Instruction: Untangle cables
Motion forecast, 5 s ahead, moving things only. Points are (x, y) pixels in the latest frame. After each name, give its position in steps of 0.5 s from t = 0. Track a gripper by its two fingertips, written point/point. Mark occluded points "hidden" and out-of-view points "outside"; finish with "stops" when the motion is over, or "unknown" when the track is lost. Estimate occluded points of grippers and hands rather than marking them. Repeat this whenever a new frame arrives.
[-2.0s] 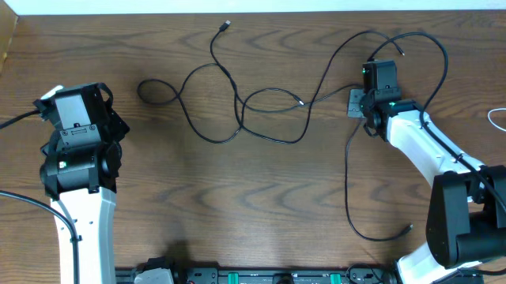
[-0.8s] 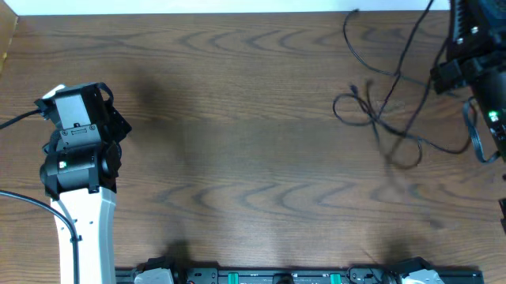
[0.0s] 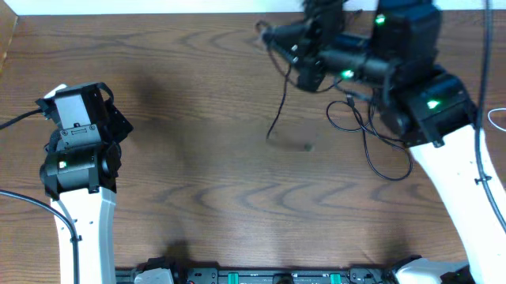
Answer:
long black cable: (348, 118) (308, 128) (289, 129) (289, 129) (289, 129) (289, 129) (289, 129) (289, 129) (289, 129) (289, 129) (277, 124)
short black USB cable: (411, 96) (411, 96) (411, 96) (411, 96) (411, 96) (411, 96) (411, 96) (411, 96) (410, 94) (402, 90) (381, 92)
robot's left gripper: (69, 145)/(105, 117) (69, 145)/(105, 117) (69, 145)/(105, 117) (70, 145)/(106, 117) (78, 142)/(113, 116) stops
robot's right gripper: (266, 41)/(266, 41) (271, 100)/(307, 72) (348, 91)/(395, 95) (374, 117)/(401, 149) (385, 132)/(401, 167) (407, 136)/(415, 170) (398, 116)/(413, 147) (392, 122)/(409, 152) (397, 132)/(398, 133) (381, 117)/(381, 117) (312, 107)/(312, 107)

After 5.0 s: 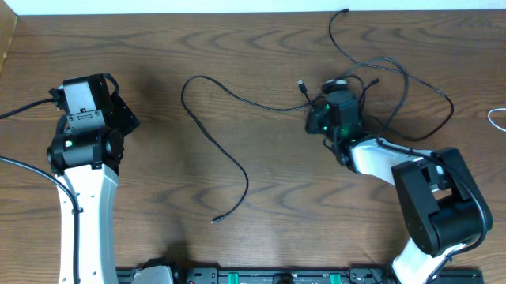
robot's left gripper: (80, 138)/(115, 114) (80, 140)/(116, 115) (83, 139)/(118, 115) (83, 139)/(119, 115) (83, 139)/(119, 115) (84, 139)/(119, 115) (84, 139)/(120, 115) (90, 138)/(125, 114) stops
robot's right gripper: (312, 107)/(312, 107) (318, 114)/(345, 120) (336, 112)/(359, 139) (337, 107)/(357, 133) (344, 112)/(362, 137) (340, 107)/(343, 111) (331, 96)/(346, 100) (328, 133)/(353, 119) (350, 115)/(387, 109) (349, 123)/(382, 119) (352, 119)/(364, 117)

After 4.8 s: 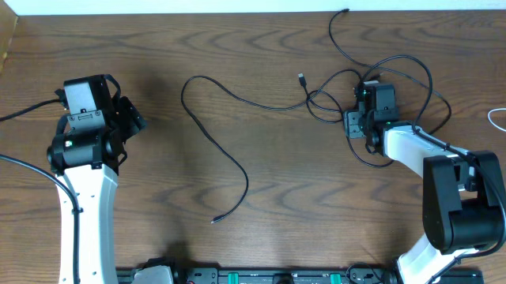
long black cable: (277, 121) (275, 122) (273, 126) (271, 114) (272, 114) (273, 123) (271, 127) (267, 129) stops
short black USB cable: (381, 89) (380, 88) (369, 99) (376, 106) (377, 109) (374, 115) stops
robot's right gripper: (350, 119)/(372, 117) (354, 119)/(354, 119) (348, 127)/(348, 127) (351, 57)/(351, 57) (355, 41)/(355, 41) (380, 36)/(380, 36) (348, 49)/(348, 49) (258, 69)/(258, 69) (237, 114)/(266, 91) (293, 95)/(336, 95) (345, 108)/(368, 142)

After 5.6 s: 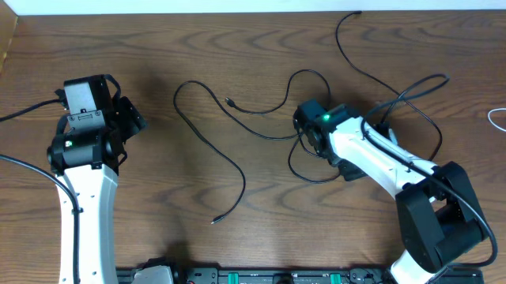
short black USB cable: (372, 117) (372, 117) (372, 117) (374, 116) (390, 107) (414, 91) (441, 119) (466, 148) (471, 153) (471, 142) (470, 139)
robot's right gripper: (356, 139)/(366, 169) (348, 147)/(355, 176) (361, 149)/(366, 174) (369, 164)/(369, 164) (377, 131)/(377, 131) (442, 78)/(442, 78) outside outside outside outside (452, 74)/(489, 95)

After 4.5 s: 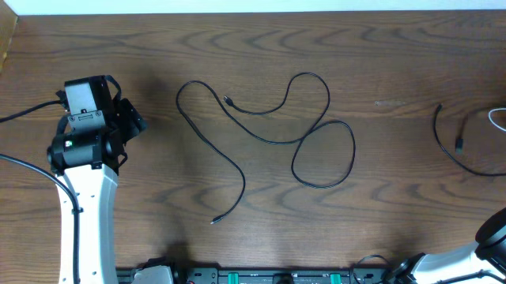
short black USB cable: (471, 142) (470, 139) (470, 138) (470, 138) (470, 138) (479, 133) (488, 128) (478, 114) stops
robot's right gripper: outside (452, 74)/(489, 95) (403, 115)/(441, 131) (415, 143)/(416, 144) (428, 147)/(428, 147) (464, 136)/(464, 136) outside (432, 121)/(461, 146) (372, 119)/(406, 132) (342, 133)/(380, 131) (295, 137)/(329, 125)

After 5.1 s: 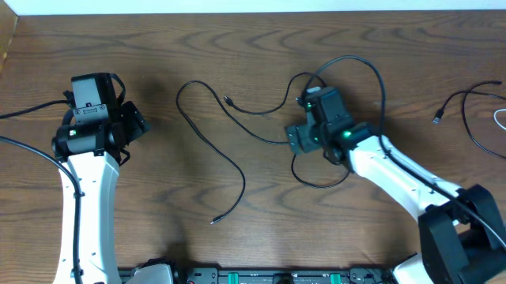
long black cable: (266, 135) (266, 135) (266, 134) (265, 132) (272, 131) (313, 142) (353, 152) (368, 158) (372, 160) stops
robot's right gripper: (288, 132)/(322, 122) (288, 124)/(315, 147) (284, 120)/(305, 143) (295, 134)/(295, 134) (305, 124)/(305, 124) (420, 74)/(420, 74) outside outside (392, 120)/(428, 135) (348, 141)/(384, 137) (350, 149)/(376, 145)

